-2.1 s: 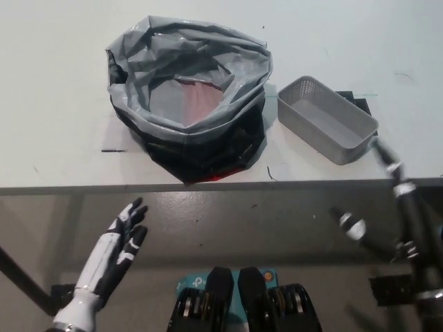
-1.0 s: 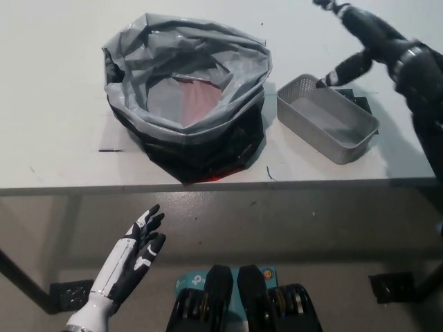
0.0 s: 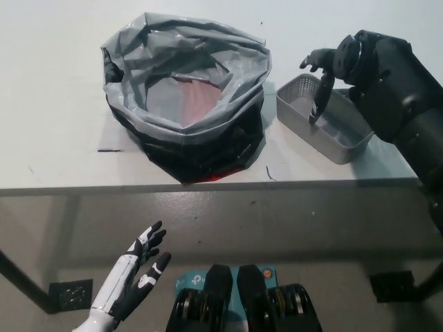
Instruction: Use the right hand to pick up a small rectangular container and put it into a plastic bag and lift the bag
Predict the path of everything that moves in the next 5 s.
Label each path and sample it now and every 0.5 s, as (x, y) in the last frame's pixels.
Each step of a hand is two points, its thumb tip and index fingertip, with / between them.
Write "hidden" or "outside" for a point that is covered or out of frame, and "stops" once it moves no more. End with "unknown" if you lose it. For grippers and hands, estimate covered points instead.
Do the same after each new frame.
small gray rectangular container: (327, 119) (327, 119) (325, 120) (323, 121) (321, 114) (320, 105) (323, 73) (327, 20) hidden (198, 30) (182, 67)
left hand: (168, 254)/(161, 222) (167, 250)/(161, 219) (166, 247)/(160, 216) (164, 246)/(158, 215) (162, 247)/(156, 216) (159, 249)/(150, 218) (155, 252)/(150, 223) (154, 257)/(148, 227) (156, 263)/(149, 232) (161, 267)/(151, 234) (164, 270)/(153, 236)
right hand: (311, 123)/(300, 67) (312, 122)/(303, 66) (310, 138)/(305, 85) (301, 144)/(310, 95) (298, 117)/(318, 91) (300, 95)/(317, 80) (319, 50)/(341, 52) (331, 0)/(348, 0) outside outside (154, 58)/(172, 33)

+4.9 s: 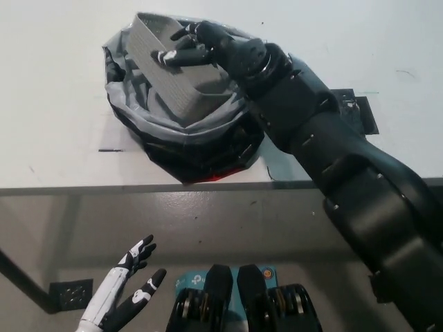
small gray rectangular container: (181, 68) (184, 63) (176, 82) (175, 82) (175, 82) (175, 82) (177, 84) (174, 86) (163, 89) (171, 91) (168, 86)
black and gray plastic bag: (188, 98) (191, 98) (193, 98) (193, 98) (192, 98) (192, 98) (194, 99) (192, 100) (180, 104) (189, 107) (187, 102)
left hand: (164, 270)/(152, 236) (165, 270)/(154, 235) (168, 271)/(158, 236) (168, 276)/(156, 240) (169, 277)/(157, 241) (170, 276)/(159, 240) (170, 275)/(159, 238) (170, 274)/(160, 238) (171, 270)/(162, 234) (174, 277)/(165, 241) (174, 279)/(166, 242)
right hand: (153, 55)/(172, 38) (161, 66)/(174, 12) (181, 57)/(186, 0) (217, 37)/(230, 0) (239, 46)/(255, 0) (243, 73)/(264, 19) (248, 82)/(272, 43) (249, 75)/(275, 66) (246, 68)/(261, 90) (244, 85)/(262, 97) (244, 77)/(261, 88)

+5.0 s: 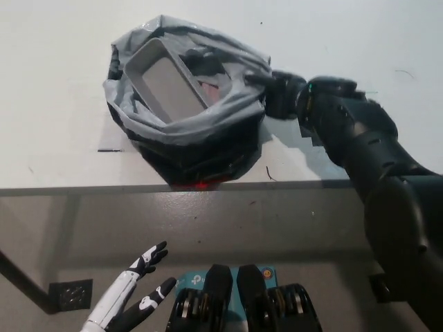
small gray rectangular container: (168, 86) (175, 45) (165, 45) hidden hidden hidden (159, 93) (167, 93) (177, 90) (183, 89) (184, 88)
black and gray plastic bag: (187, 102) (200, 50) (191, 46) (173, 10) (192, 0) (177, 17) (179, 85) (179, 95) (190, 90) (196, 89) (198, 89)
left hand: (174, 279)/(166, 242) (176, 278)/(168, 241) (175, 281)/(168, 245) (178, 285)/(171, 249) (183, 288)/(175, 252) (189, 290)/(180, 253) (191, 290)/(182, 252) stops
right hand: (244, 77)/(261, 88) (233, 13)/(246, 20) (228, 0)/(240, 1) outside outside outside (208, 16)/(222, 34) (212, 54)/(229, 65) (221, 53)/(247, 31) (227, 34)/(253, 7) (234, 17)/(261, 0)

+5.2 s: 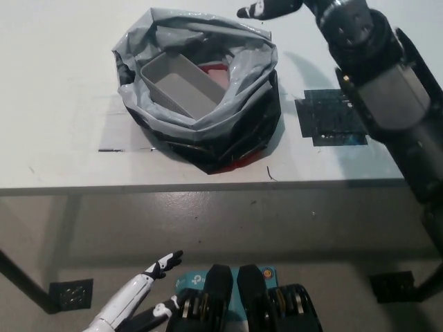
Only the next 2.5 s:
left hand: (190, 290)/(182, 252) (167, 276)/(168, 248) (158, 275)/(159, 250) (145, 247)/(149, 222) (125, 237)/(132, 210) (111, 245)/(118, 214)
right hand: (237, 13)/(267, 0) (298, 56)/(325, 0) (324, 165)/(352, 79) (290, 229)/(325, 129) (280, 271)/(316, 173) (280, 289)/(310, 203)

